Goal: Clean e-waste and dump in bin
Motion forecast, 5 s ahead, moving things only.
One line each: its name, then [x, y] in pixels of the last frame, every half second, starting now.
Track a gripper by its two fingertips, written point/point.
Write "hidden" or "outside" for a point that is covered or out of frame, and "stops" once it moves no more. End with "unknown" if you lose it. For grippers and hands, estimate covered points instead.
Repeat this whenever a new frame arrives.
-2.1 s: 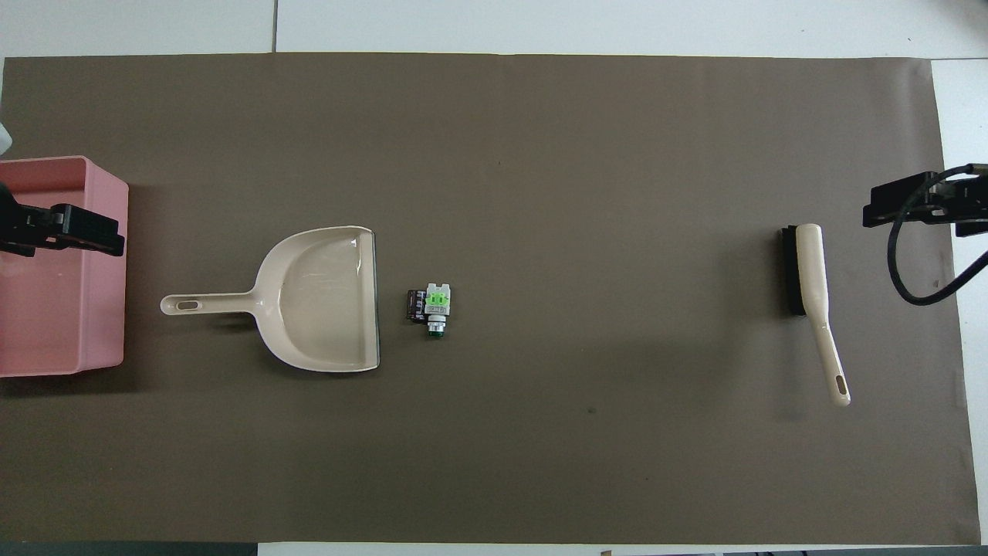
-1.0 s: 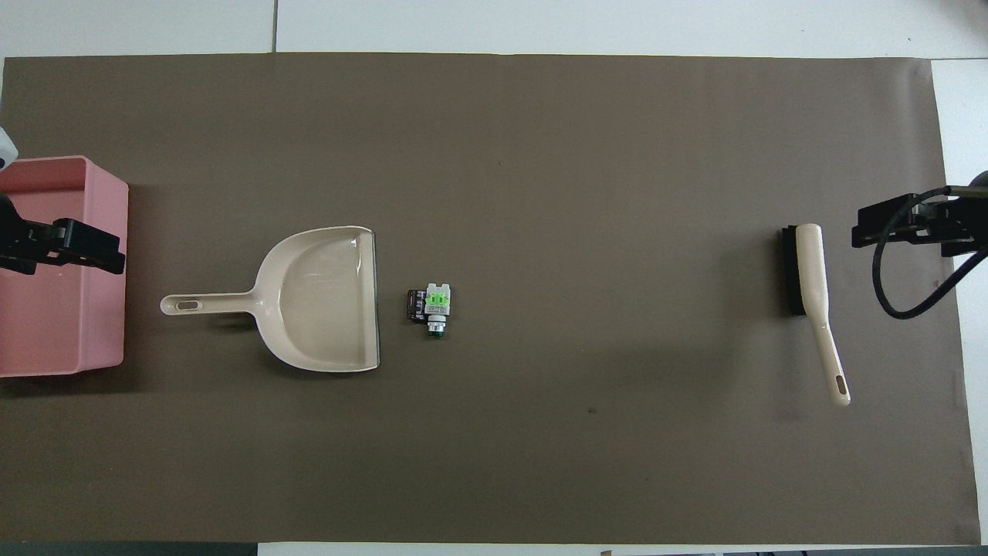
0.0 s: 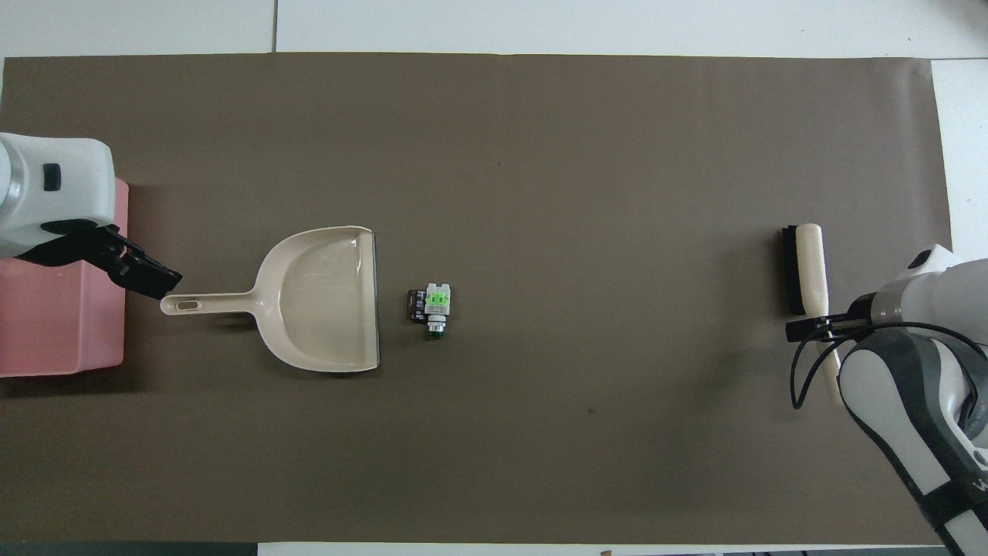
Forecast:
beige dustpan: [299, 300] [299, 300] [299, 300] [299, 300] [299, 300] [295, 289] [302, 293] [314, 306] [317, 308] [324, 312] [324, 314]
beige hand brush with black bristles: [814, 304] [814, 304] [814, 304] [812, 306] [806, 301] [766, 299] [674, 325] [571, 360] [527, 353] [466, 351] [408, 360]
green and white push-button switch: [437, 309] [437, 309] [437, 309] [437, 309] [437, 309] [437, 309] [437, 309] [437, 309] [437, 309] [434, 307] [388, 316]
black capacitor: [417, 306] [417, 306] [417, 306] [417, 306] [417, 306] [417, 306] [417, 306] [417, 306] [417, 306] [415, 304] [365, 308]
robot's left gripper: [165, 276]/[104, 233] [211, 297]/[176, 246] [236, 301]/[218, 247] [237, 325]/[226, 271] [240, 328]/[231, 277] [232, 307]/[229, 287] [232, 298]/[231, 278] [247, 310]/[248, 289] [247, 311]/[249, 291] stops
robot's right gripper: [851, 328]/[795, 331] [853, 338]/[799, 340] [840, 342]/[804, 342] [827, 345]/[812, 345] [829, 342]/[814, 342] [790, 333]/[773, 333] [688, 358]/[671, 358] [603, 396]/[587, 399] [558, 385]/[542, 389] [500, 378]/[485, 381] [441, 387]/[426, 390]

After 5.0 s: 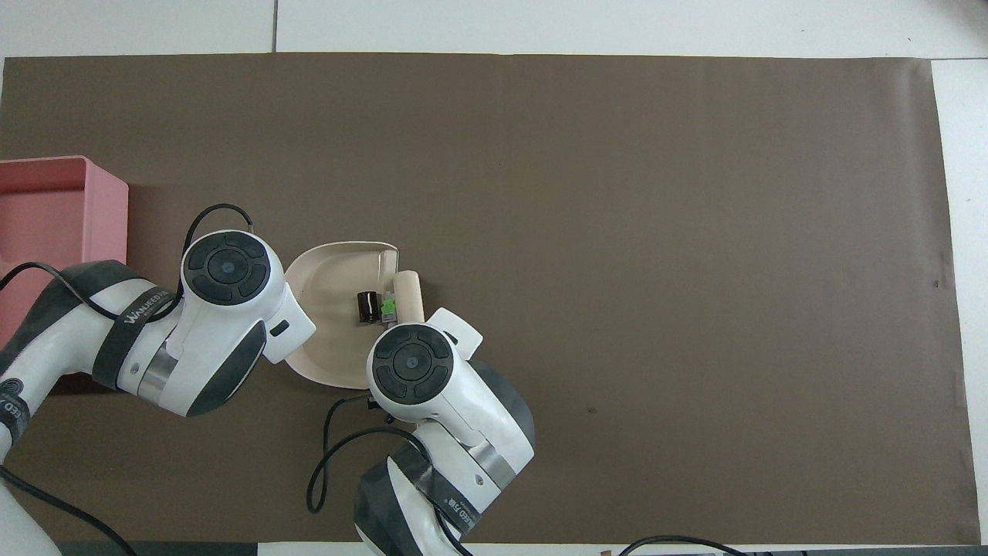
beige dustpan: [324, 314] [324, 314] [327, 315] [338, 311] [275, 273] [149, 231] [28, 213] [2, 259] hidden hidden hidden
beige hand brush with black bristles: [411, 360] [367, 362] [365, 362] [437, 345] [607, 287] [763, 257] [812, 275] [819, 289] [814, 295] stops
green and white push-button switch: [391, 315] [347, 323] [346, 322] [370, 319] [302, 283] [170, 248] [25, 236] hidden hidden [72, 285] [79, 293]
black capacitor: [369, 307] [307, 315] [326, 315] [342, 314] [267, 286] [146, 254] [3, 250] hidden hidden [42, 255] hidden
robot's left gripper: [253, 315]/[255, 295] [252, 315]/[255, 295] [255, 316]/[257, 296] [279, 316]/[281, 296] [237, 286]/[237, 265] [84, 259]/[84, 236] outside outside outside outside outside
robot's right gripper: [445, 387]/[430, 389] [390, 390]/[374, 390] [385, 396]/[369, 396] [461, 390]/[443, 391] [632, 312]/[614, 311] [789, 298]/[772, 298] [835, 315]/[819, 316] [838, 328]/[823, 328] [832, 334]/[816, 334] [846, 333]/[806, 335] [884, 274]/[820, 280]

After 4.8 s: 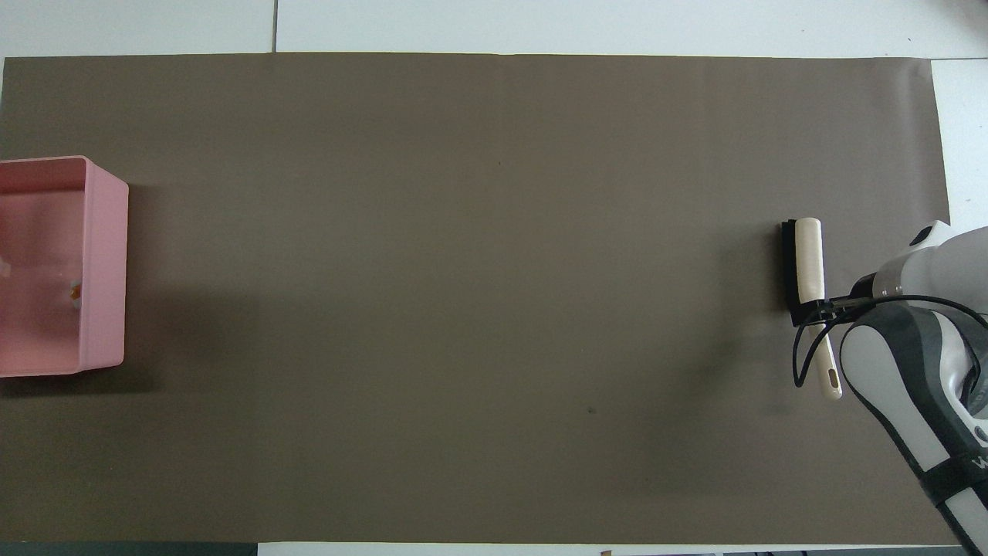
beige dustpan: hidden [2, 208] [62, 207] [200, 240] [282, 266] [320, 280] stops
robot's left gripper: outside outside outside [120, 230]/[125, 208] [239, 266]/[243, 246] [249, 269]/[254, 250] [212, 274]/[220, 215] [135, 263]/[128, 198] [106, 279]/[67, 228] [178, 272]/[105, 258] [158, 258]/[80, 265]
robot's right gripper: [859, 313]/[800, 317] [918, 250]/[846, 250] [975, 234]/[890, 220] [957, 234]/[874, 221] [946, 250]/[863, 240] [956, 249]/[870, 238] [965, 254]/[877, 243] [956, 250]/[870, 239] [955, 241]/[868, 229] stops

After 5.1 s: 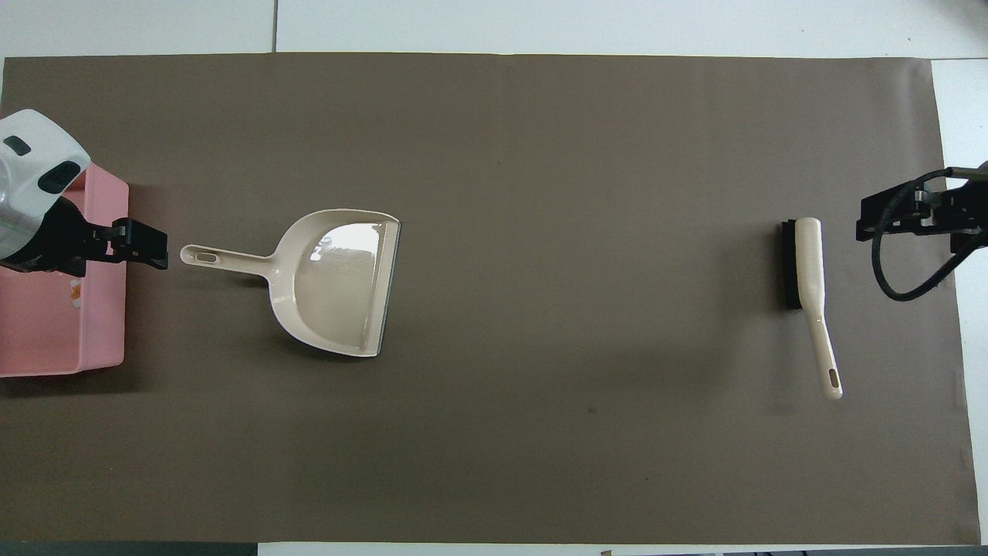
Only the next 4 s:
robot's left gripper: [154, 258]/[76, 265] [147, 253]/[70, 263] [104, 280]/[18, 293] [102, 260]/[15, 273] [92, 266]/[2, 273] [93, 270]/[3, 274] [101, 264]/[14, 268] stops

